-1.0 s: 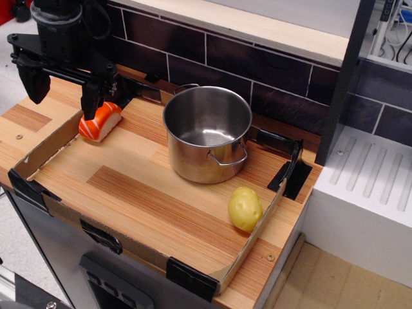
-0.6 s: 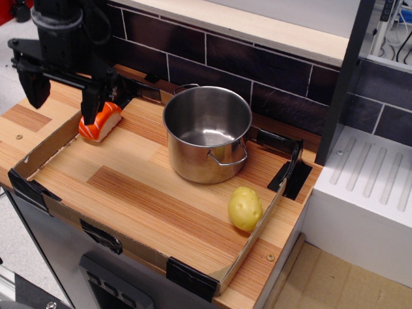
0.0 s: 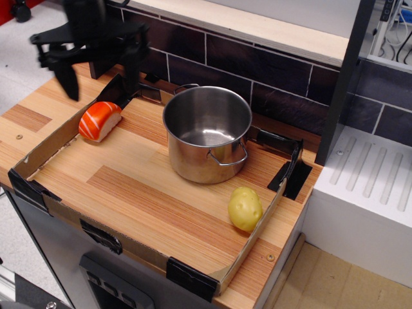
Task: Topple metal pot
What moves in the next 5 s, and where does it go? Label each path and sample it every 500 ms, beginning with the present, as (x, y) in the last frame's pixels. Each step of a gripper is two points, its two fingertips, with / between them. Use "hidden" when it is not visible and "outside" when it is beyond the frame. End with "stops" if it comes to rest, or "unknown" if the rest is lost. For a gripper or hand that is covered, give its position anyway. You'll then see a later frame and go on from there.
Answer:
metal pot: (207, 134) (207, 134) (207, 134) (207, 134) (207, 134) (207, 134) (207, 135) (176, 133) (202, 113) (187, 126) (194, 124)
black robot gripper: (75, 100)/(131, 92) (148, 104)/(200, 78) (199, 138)/(246, 108) (216, 132)/(257, 107) (234, 125)/(267, 106) (243, 117)/(254, 111) (242, 117)/(250, 112) (202, 103)/(210, 97) (194, 81)/(199, 71) (182, 97)/(187, 86) (175, 110)/(182, 98)

